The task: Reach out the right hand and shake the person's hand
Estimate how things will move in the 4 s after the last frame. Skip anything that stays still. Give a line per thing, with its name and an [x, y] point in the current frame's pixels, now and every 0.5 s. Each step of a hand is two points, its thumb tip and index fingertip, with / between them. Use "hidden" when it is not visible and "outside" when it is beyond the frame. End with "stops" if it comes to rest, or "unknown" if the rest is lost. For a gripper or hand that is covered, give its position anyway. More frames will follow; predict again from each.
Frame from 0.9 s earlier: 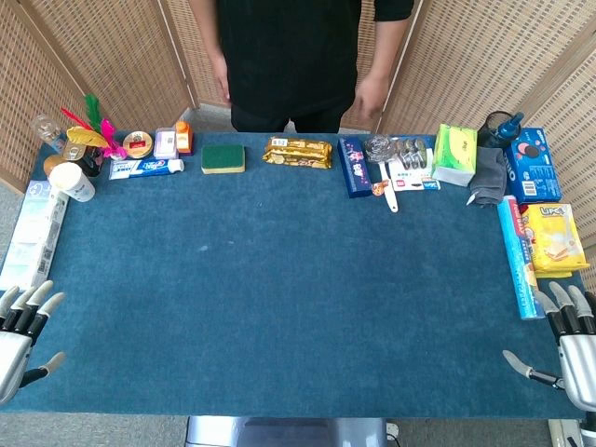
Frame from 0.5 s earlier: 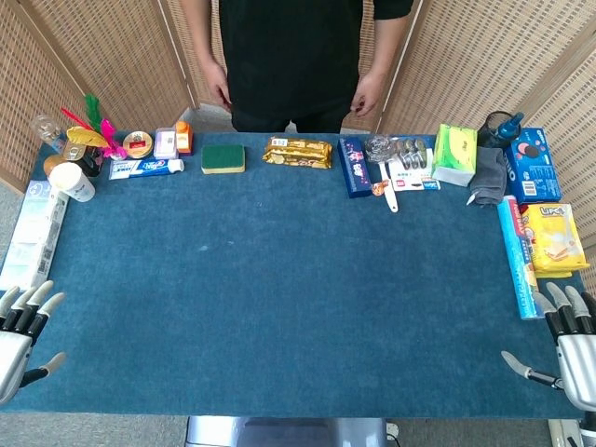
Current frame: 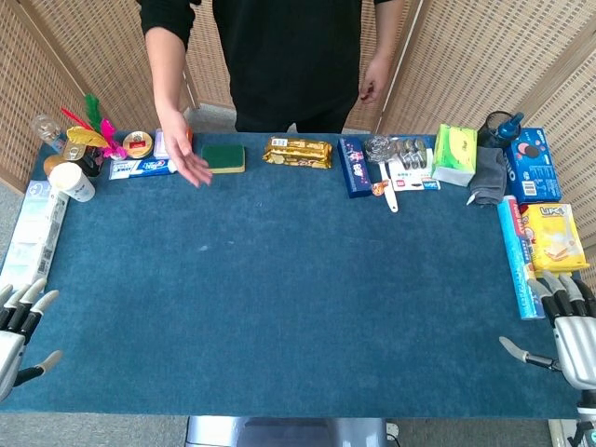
left robot hand: [61, 353]/[58, 292] [58, 353]/[54, 292] [56, 351]/[52, 290] stops
right robot hand: [500, 338]/[529, 280] [459, 323]/[475, 265] [422, 274]/[429, 228] [397, 244]/[401, 208] [361, 242]/[373, 216] [344, 251]/[360, 229] [348, 263]/[357, 241] [353, 261]/[358, 243] [354, 264]/[359, 245]
human hand on the left: [189, 153]/[211, 176] [294, 209]/[301, 253] [388, 211]/[384, 261] [413, 217]/[404, 263] [416, 227]/[408, 263] [417, 228]/[405, 260] [423, 230]/[405, 261] stops
human hand on the right: [361, 95]/[364, 102] [362, 84]/[364, 89] [363, 65]/[362, 71] [367, 65]/[365, 72] outside outside outside outside outside

